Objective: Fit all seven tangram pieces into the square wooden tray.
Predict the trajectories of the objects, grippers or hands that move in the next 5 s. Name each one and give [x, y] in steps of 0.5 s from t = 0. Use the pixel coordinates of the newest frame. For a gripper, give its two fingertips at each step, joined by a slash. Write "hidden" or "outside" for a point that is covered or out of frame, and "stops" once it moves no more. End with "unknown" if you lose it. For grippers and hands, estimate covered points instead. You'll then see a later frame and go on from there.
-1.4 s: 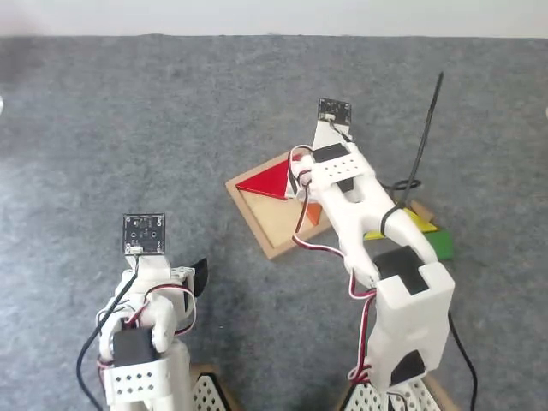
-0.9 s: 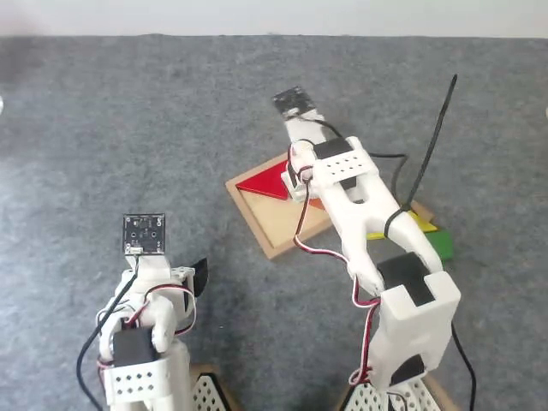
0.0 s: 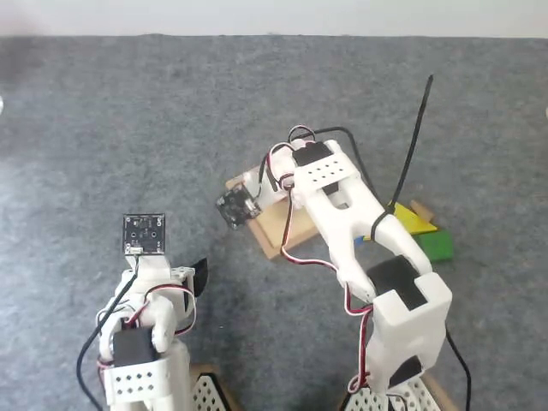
orange parallelogram piece: [307, 189] [306, 189] [305, 189] [304, 188] [298, 186] [294, 184] [295, 184] [295, 188] [286, 210] [282, 216] [282, 211]
right gripper: [310, 198]/[299, 180] [311, 196]/[298, 180] [313, 193]/[297, 180] [314, 191]/[295, 181] [306, 193]/[292, 177] [300, 193]/[292, 174] [298, 193]/[295, 173] [295, 197]/[296, 176] [283, 218]/[286, 198] [277, 223]/[283, 204] [274, 218]/[285, 200]

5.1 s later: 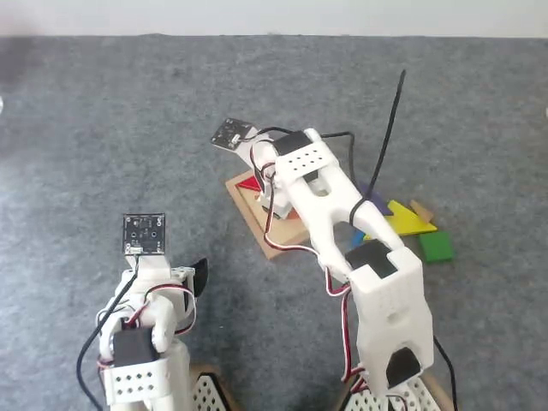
orange parallelogram piece: [282, 210] [278, 211] [274, 212] [270, 212] [268, 208] [260, 205] [254, 201] [254, 198] [253, 197] [260, 202] [267, 207]
right gripper: [273, 217]/[285, 199] [269, 217]/[281, 200] [264, 218]/[277, 201] [260, 218]/[274, 201] [259, 214]/[273, 198] [251, 211]/[264, 195] [246, 208]/[259, 192] [248, 206]/[261, 189] [251, 210]/[264, 193] [254, 211]/[267, 194] [257, 212]/[271, 196]

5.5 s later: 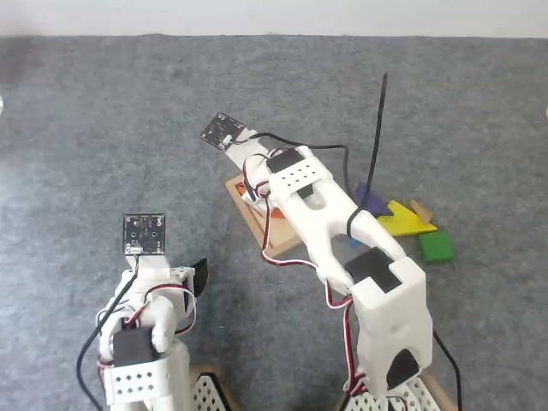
orange parallelogram piece: [267, 207] [261, 207] [258, 207] [258, 207] [260, 205] [264, 203] [275, 206] [290, 208] [301, 211] stops
right gripper: [257, 212]/[271, 196] [250, 212]/[264, 196] [248, 214]/[261, 197] [250, 214]/[263, 198] [258, 215]/[271, 198] [262, 218]/[276, 202] [274, 218]/[287, 201] [286, 219]/[298, 201] [296, 223]/[304, 203] [297, 219]/[307, 200] [297, 218]/[309, 199]

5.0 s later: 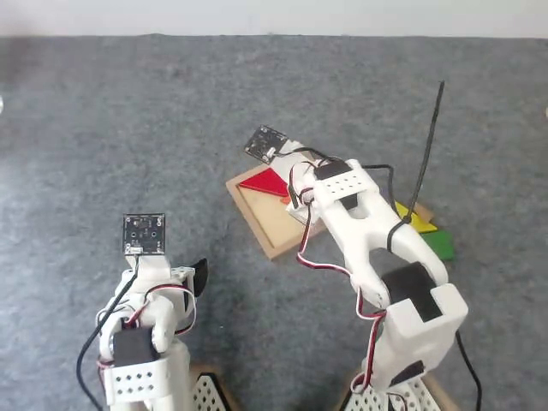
orange parallelogram piece: [304, 208] [303, 207] [301, 207] [304, 200] [308, 191] [312, 182] [311, 186] [309, 189] [308, 193] stops
right gripper: [297, 218]/[309, 199] [296, 217]/[307, 198] [294, 215]/[305, 197] [296, 203]/[310, 192] [299, 189]/[316, 186] [302, 175]/[323, 181] [301, 179]/[321, 183] [299, 183]/[320, 185] stops

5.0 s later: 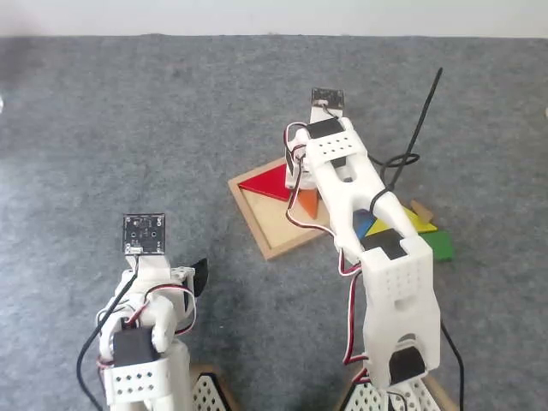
orange parallelogram piece: [308, 193] [308, 193] [311, 190] [308, 192] [305, 194] [302, 195] [302, 195] [302, 196] [303, 199] [301, 193] [298, 182]
right gripper: [297, 187]/[319, 187] [297, 187]/[319, 188] [298, 185]/[319, 181] [303, 187]/[310, 180] [309, 189]/[301, 179] [313, 189]/[295, 178] [313, 188]/[294, 178] [313, 189]/[293, 180] [313, 190]/[293, 183] [310, 189]/[293, 179] [305, 187]/[293, 170]

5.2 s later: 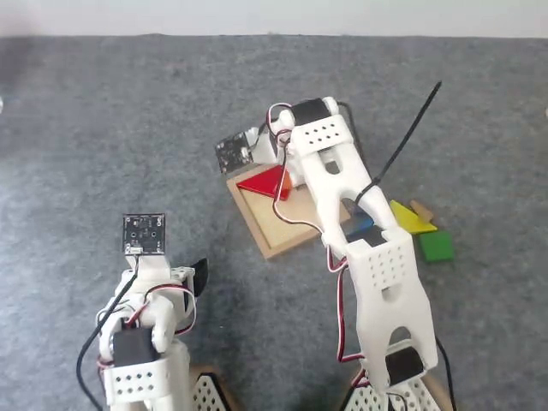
orange parallelogram piece: [297, 177] [294, 179] [301, 182] [313, 182] [309, 180] [310, 185] [317, 182] stops
right gripper: [302, 186]/[293, 167] [296, 188]/[293, 167] [297, 186]/[305, 171] [301, 178]/[322, 174] [296, 175]/[318, 174] [290, 179]/[315, 177] [296, 170]/[322, 168] [319, 150]/[347, 146] [391, 169]/[418, 164] [419, 225]/[440, 217] [393, 222]/[410, 206]

